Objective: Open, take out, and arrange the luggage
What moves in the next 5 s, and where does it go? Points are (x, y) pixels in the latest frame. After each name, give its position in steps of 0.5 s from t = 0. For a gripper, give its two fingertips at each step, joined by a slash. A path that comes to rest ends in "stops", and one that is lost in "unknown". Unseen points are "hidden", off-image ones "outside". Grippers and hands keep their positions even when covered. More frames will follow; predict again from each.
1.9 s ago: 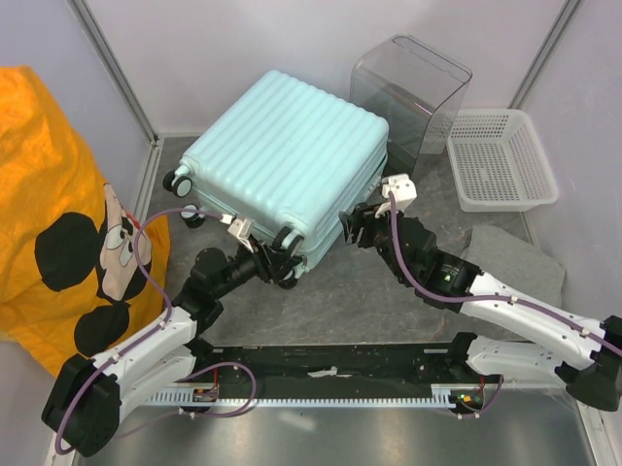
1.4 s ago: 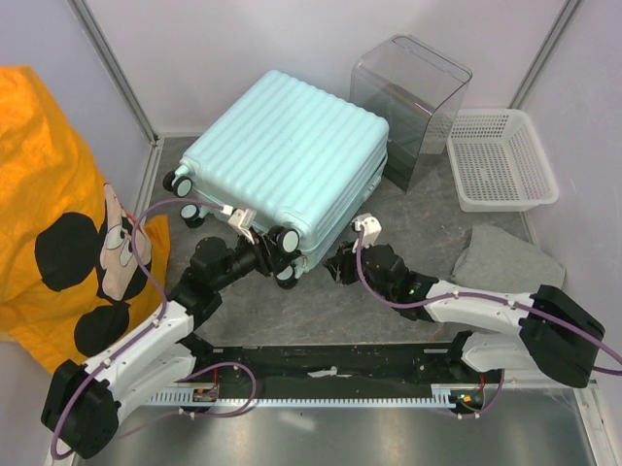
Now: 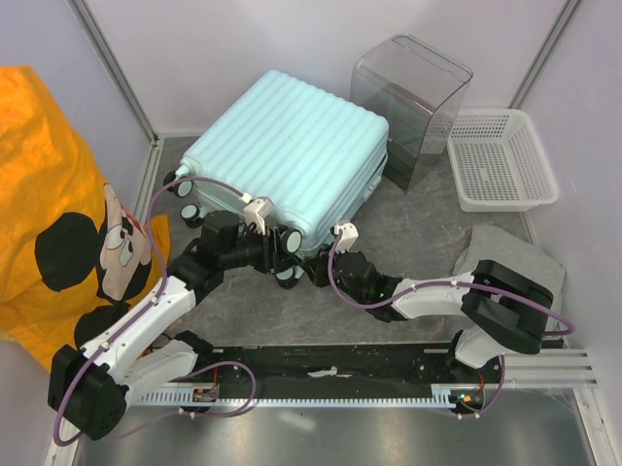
robot's right gripper: (302, 262)/(304, 261) (295, 263)/(295, 263) (285, 262)/(295, 257) (306, 263)/(333, 250) (315, 247)/(335, 236) (294, 243)/(314, 237) (294, 247)/(306, 245) stops

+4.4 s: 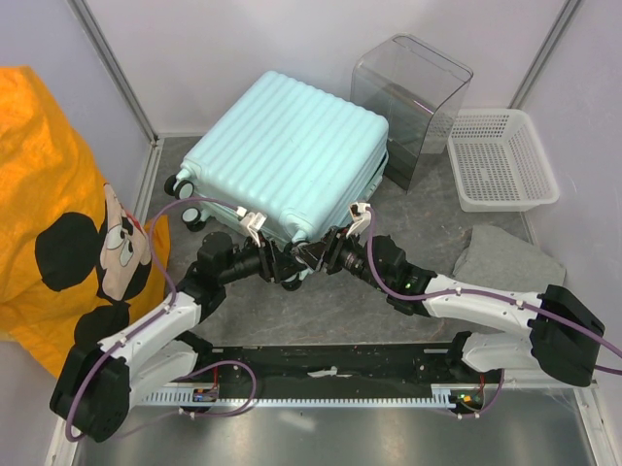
robot's left gripper: (296, 258)/(305, 263) (292, 257)/(302, 262) (287, 257)/(298, 264) (263, 270)/(277, 271) (275, 269)/(288, 271) (286, 260)/(297, 263) (297, 261)/(303, 264) (299, 259)/(300, 259) (291, 254)/(291, 254) (277, 248)/(277, 248) (258, 238)/(258, 238)
robot's right gripper: (295, 249)/(307, 246) (295, 249)/(307, 246) (295, 249)/(307, 247) (299, 241)/(310, 238) (305, 234)/(309, 233) (307, 235)/(320, 232) (305, 237)/(319, 233) (305, 237)/(319, 234) (304, 238)/(318, 235) (307, 239)/(323, 235) (291, 259)/(314, 251)

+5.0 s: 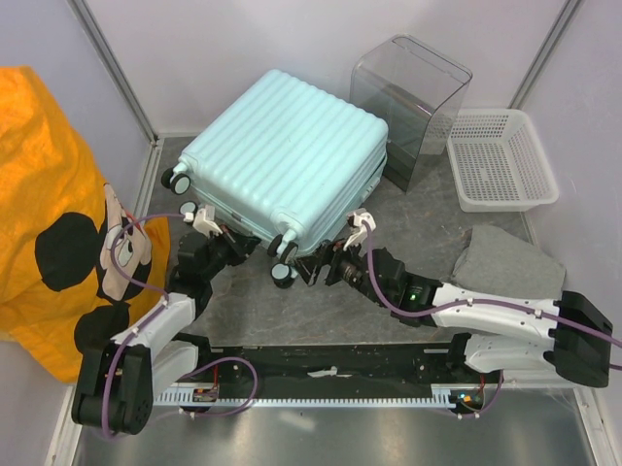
mint hard-shell suitcase: (282, 164) (282, 164) (282, 164) (283, 165) (281, 170) (279, 175) stops
orange Mickey Mouse cloth: (66, 239) (66, 239) (66, 239) (65, 239) (62, 241) (60, 244) stops
robot's left gripper: (258, 237)/(258, 237) (253, 236)/(253, 236) (253, 234)/(253, 234) (248, 232)/(248, 232) (224, 229)/(224, 229) (198, 230)/(198, 230) (195, 228)/(195, 228) (194, 224)/(194, 224) (174, 231)/(182, 222) (165, 236)/(174, 220) (158, 246)/(173, 225)
robot's right gripper: (291, 259)/(314, 251) (271, 248)/(297, 250) (262, 236)/(288, 246) (268, 238)/(288, 247) (293, 249)/(313, 254) (305, 243)/(326, 247) (308, 240)/(329, 243) (306, 239)/(327, 242) (303, 241)/(325, 242) stops

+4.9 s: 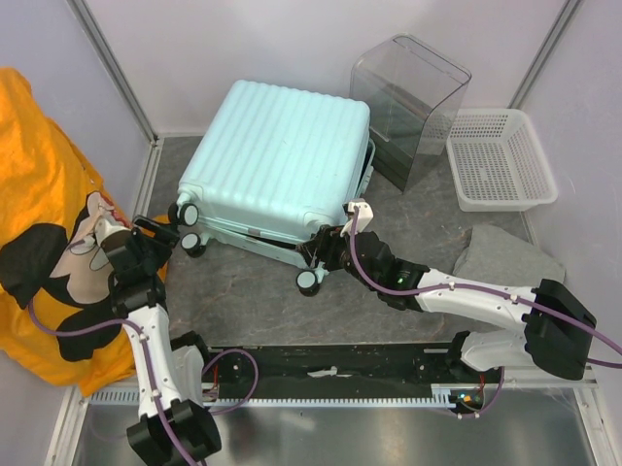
orange Mickey Mouse cloth: (55, 244) (62, 234) stops
robot's left gripper: (159, 246)/(173, 225) (200, 224)/(223, 216) (230, 203)/(254, 202) (276, 206)/(297, 215) (314, 256)/(333, 267) (303, 242)/(328, 250) (308, 241)/(338, 255) (305, 240)/(335, 256) (314, 237)/(345, 253) (312, 233)/(343, 246) (316, 240)/(340, 250)
robot's right gripper: (300, 244)/(322, 241) (298, 245)/(320, 240) (300, 243)/(325, 234) (320, 208)/(354, 196) (356, 194)/(391, 190) (368, 201)/(402, 198) (369, 206)/(403, 203) (369, 210)/(402, 207) (367, 216)/(399, 212) stops

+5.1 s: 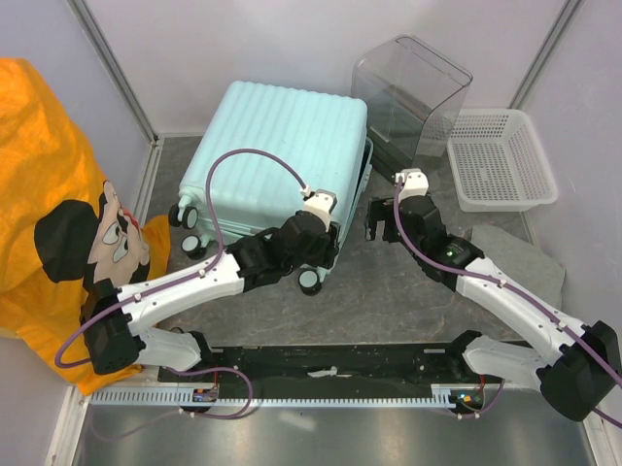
mint hard-shell suitcase: (276, 175) (269, 174) (262, 168) (258, 154) (237, 149) (215, 145) (198, 142) (189, 140) (184, 139) stops
orange Mickey Mouse cloth: (64, 233) (64, 233) (64, 233) (64, 233) (63, 234) (63, 236) (62, 239) (60, 247) (58, 253) stops
robot's left gripper: (320, 241)/(337, 248) (299, 237)/(314, 240) (267, 206)/(282, 207) (219, 156)/(236, 154) (158, 113)/(175, 107) (98, 99)/(116, 89) (54, 97)/(73, 83) (43, 113)/(63, 98) (31, 115)/(59, 95) outside/(37, 63) (4, 59)/(49, 37)
robot's right gripper: (366, 219)/(399, 216) (367, 216)/(400, 213) (353, 218)/(384, 215) (334, 221)/(362, 219) (317, 207)/(343, 207) (332, 199)/(332, 199) (325, 194)/(325, 194) (315, 186)/(315, 186) stops

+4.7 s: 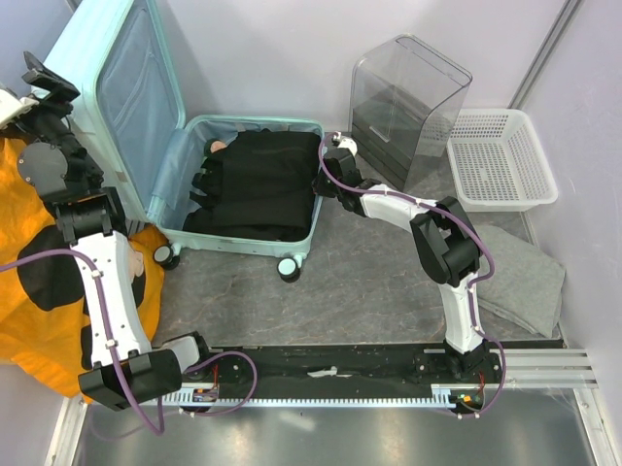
robot's left gripper: outside/(24, 52) (79, 33)/(128, 29) (193, 59)/(231, 71) (193, 90)/(227, 94) (165, 119)/(197, 114) (161, 141)/(191, 133) (161, 145)/(192, 138) (154, 152)/(184, 142) (160, 153)/(190, 144) (216, 145)/(245, 146) (231, 179)/(257, 181)
robot's right gripper: (313, 186)/(313, 186) (305, 183)/(313, 184) (292, 190)/(315, 189) (290, 184)/(313, 180) (301, 190)/(320, 187) (304, 190)/(326, 187) (309, 194)/(324, 192) (321, 186)/(321, 186) (312, 183)/(329, 182) (373, 162)/(396, 160) (459, 175)/(482, 182)

